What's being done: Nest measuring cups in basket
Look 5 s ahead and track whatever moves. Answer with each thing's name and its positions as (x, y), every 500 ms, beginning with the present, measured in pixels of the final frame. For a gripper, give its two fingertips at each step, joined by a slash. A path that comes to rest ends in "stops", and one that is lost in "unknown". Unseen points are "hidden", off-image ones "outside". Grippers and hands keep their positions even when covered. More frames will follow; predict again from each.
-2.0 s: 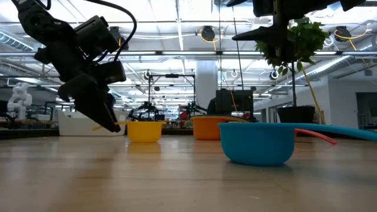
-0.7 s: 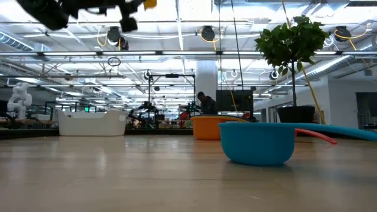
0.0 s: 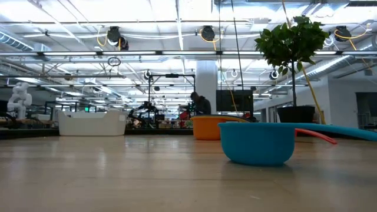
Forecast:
robot's right gripper: outside outside outside outside outside outside outside outside outside outside (222, 3)/(222, 3)

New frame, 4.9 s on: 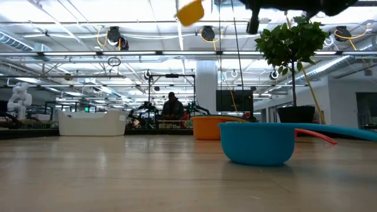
yellow measuring cup: (192, 12) (206, 66) (214, 91) (214, 102) (206, 107) (206, 109) (206, 111) (207, 117) (208, 121) stops
robot's right gripper: outside (229, 41)/(229, 41) (243, 72)/(243, 72) (233, 70)/(233, 70) (229, 83)/(229, 83) (229, 86)/(232, 94) (230, 88)/(236, 101) (243, 92)/(250, 105) (248, 75)/(254, 88) (224, 62)/(228, 68) (235, 111)/(237, 113)

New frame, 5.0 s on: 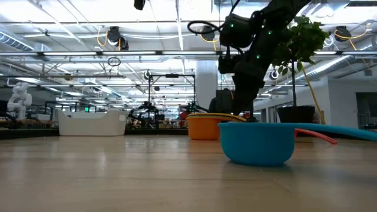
teal measuring cup: (270, 141) (270, 141) (270, 141) (270, 141) (270, 141) (270, 141) (270, 141) (270, 141) (270, 141) (273, 97) (275, 53)
robot's left gripper: outside outside outside (170, 5)/outside outside (142, 8)/outside (140, 11)/outside (154, 11)/outside outside outside outside
robot's right gripper: (235, 113)/(237, 114) (231, 121)/(234, 121) (228, 119)/(230, 120) (229, 106)/(237, 111) (230, 58)/(243, 78) (277, 19)/(290, 57) outside/(353, 65) outside outside outside (375, 50)/(375, 50)

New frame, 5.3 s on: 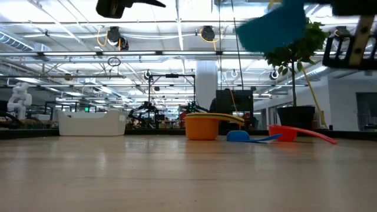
teal measuring cup: (277, 26) (276, 7) (273, 2) (270, 0) hidden hidden hidden hidden hidden hidden hidden
robot's left gripper: (165, 4)/outside (164, 2)/outside outside (183, 9)/outside outside outside outside outside outside outside outside

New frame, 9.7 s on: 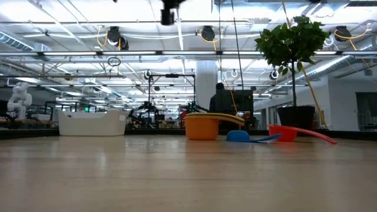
teal measuring cup: hidden (220, 19) (194, 42) (197, 61) (199, 80) (201, 98) (198, 104) (200, 108) (202, 109) (202, 118) (202, 118)
robot's right gripper: outside outside (218, 14)/(218, 14) (208, 48)/(208, 48) (222, 69)/(222, 69) (222, 73)/(222, 73) (219, 80)/(219, 81) (219, 84)/(224, 94) (229, 78)/(238, 93) (225, 63)/(235, 78) (219, 81)/(224, 86)

